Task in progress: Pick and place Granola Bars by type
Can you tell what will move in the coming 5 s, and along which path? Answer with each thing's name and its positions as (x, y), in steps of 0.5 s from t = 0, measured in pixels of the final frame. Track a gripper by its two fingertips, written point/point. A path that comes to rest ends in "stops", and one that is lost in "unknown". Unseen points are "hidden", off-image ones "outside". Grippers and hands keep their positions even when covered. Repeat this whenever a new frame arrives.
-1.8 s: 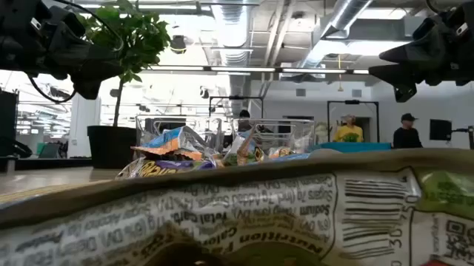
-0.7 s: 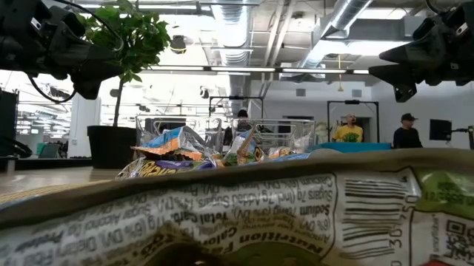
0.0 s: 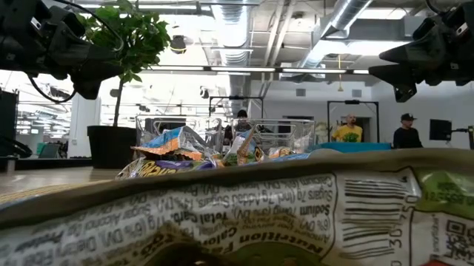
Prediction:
red and silver granola bar: hidden hidden hidden hidden hidden hidden hidden (218, 112) (195, 98) hidden hidden
robot's left gripper: (123, 71)/(115, 59) (124, 46)/(118, 24) (129, 17)/outside (183, 33)/(186, 12) (188, 104)/(194, 92) (195, 167)/(202, 163) (205, 180)/(210, 177) (218, 145)/(220, 145) (191, 81)/(191, 80) (176, 103)/(180, 102) (220, 74)/(225, 65)
robot's right gripper: (378, 59)/(369, 72) (378, 59)/(369, 72) (376, 46)/(367, 61) outside/(378, 4) (380, 13)/(371, 36) (381, 40)/(372, 62) (379, 37)/(370, 58) (359, 20)/(351, 36) (318, 45)/(320, 52) (317, 40)/(320, 43) (319, 26)/(319, 33)

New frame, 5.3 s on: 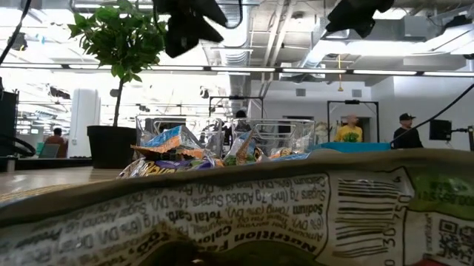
blue-backed granola bar with red ends: (256, 216) (256, 216) (256, 216) (253, 219) (248, 225) (248, 225) (248, 229) (244, 223) (233, 213) (231, 209) (228, 204)
green chocolate chip granola bar: hidden hidden hidden hidden (305, 186) (305, 186) (302, 189) (304, 185) (292, 180) (288, 180) (284, 179)
robot's left gripper: (221, 38)/(223, 22) outside outside (206, 113)/(177, 32) (188, 265)/outside outside outside (187, 260)/(166, 265) (195, 238)/(190, 250) (250, 124)/(258, 112) (232, 124)/(236, 108)
robot's right gripper: (329, 20)/(326, 29) (347, 10)/(341, 21) (373, 20)/(365, 31) (373, 23)/(365, 33) (370, 23)/(363, 33) (369, 22)/(362, 32) (369, 22)/(362, 32) (369, 22)/(362, 32) (367, 23)/(360, 33) stops

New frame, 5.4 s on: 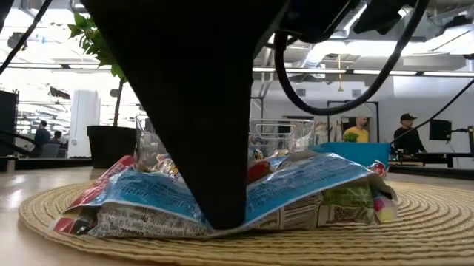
blue-backed granola bar with red ends: (226, 201) (221, 151) (216, 101) (211, 52) (183, 93) (167, 160) stops
robot's left gripper: (213, 204)/(214, 218) (190, 210)/(188, 217) (235, 73)/(239, 72) (207, 53)/(208, 53) (182, 103)/(183, 103) (184, 113)/(190, 114) (225, 90)/(229, 86) outside outside outside outside
robot's right gripper: (361, 21)/(355, 30) (361, 21)/(355, 30) outside/(336, 4) (320, 11)/(321, 18) (314, 17)/(315, 23) (315, 18)/(316, 24) (329, 28)/(328, 36) (360, 71)/(360, 80) (340, 107)/(346, 116) (297, 133)/(306, 142) (217, 29)/(222, 54)

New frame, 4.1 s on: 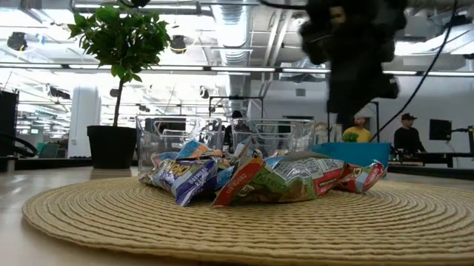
red-ended granola bar: (352, 177) (352, 177) (352, 177) (352, 177) (351, 177) (350, 176) (340, 158) (294, 116) (234, 75) hidden hidden
robot's left gripper: outside outside outside outside outside outside outside (170, 12)/(171, 11) (167, 46)/(167, 45) (161, 54)/(162, 53) (167, 42)/(167, 41)
robot's right gripper: (331, 114)/(338, 123) (288, 116)/(296, 130) (211, 27)/(217, 52) (293, 114)/(303, 119) (310, 130)/(330, 137) (319, 173)/(334, 172) (321, 171)/(325, 171) (273, 84)/(274, 84) (221, 63)/(222, 64) (209, 83)/(214, 86) (241, 48)/(248, 58)

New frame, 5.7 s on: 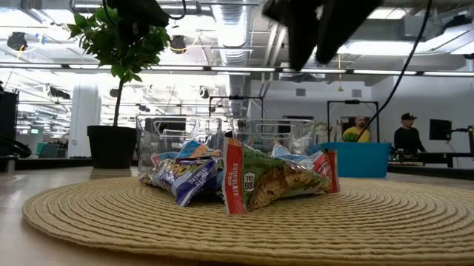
green chocolate chip granola bar: (278, 176) (278, 176) (283, 178) (287, 179) (267, 143) (242, 94) (211, 44) (207, 44) (185, 121) (176, 151) (176, 151)
robot's left gripper: (167, 24)/(167, 22) (166, 24)/(166, 23) (167, 24)/(167, 23) (167, 24)/(167, 23) (167, 24)/(167, 23) (168, 25)/(168, 24) (171, 34)/(171, 33) (172, 37)/(172, 36) (173, 37)/(173, 36) (171, 32)/(171, 31) (171, 32)/(171, 31)
robot's right gripper: (320, 66)/(296, 72) (321, 142)/(290, 139) (290, 165)/(265, 159) (298, 183)/(275, 178) (282, 195)/(278, 194) (225, 82)/(225, 82) (205, 41)/(205, 41) (202, 39)/(202, 39) (198, 34)/(205, 43) (221, 28)/(226, 40) (285, 63)/(298, 77)

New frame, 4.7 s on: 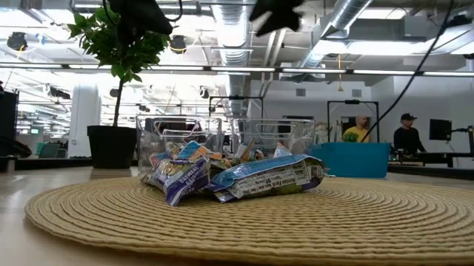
orange and silver granola bar: (283, 157) (283, 157) (283, 157) (283, 158) (276, 141) (257, 77) (278, 112) hidden hidden hidden hidden
robot's left gripper: (171, 32)/(171, 31) (170, 29)/(170, 28) (158, 13)/(157, 12) (157, 13)/(156, 12) (157, 13)/(156, 12) (164, 17)/(164, 16) (168, 21)/(167, 20) (168, 21)/(167, 20) outside outside outside
robot's right gripper: (250, 22)/(255, 36) (287, 94)/(305, 106) (280, 144)/(306, 155) (272, 161)/(289, 167) (275, 146)/(277, 147) (260, 76)/(260, 77) (272, 91)/(280, 94) (261, 61)/(280, 77) (265, 84)/(288, 104) (241, 133)/(264, 146) (234, 159)/(257, 171)

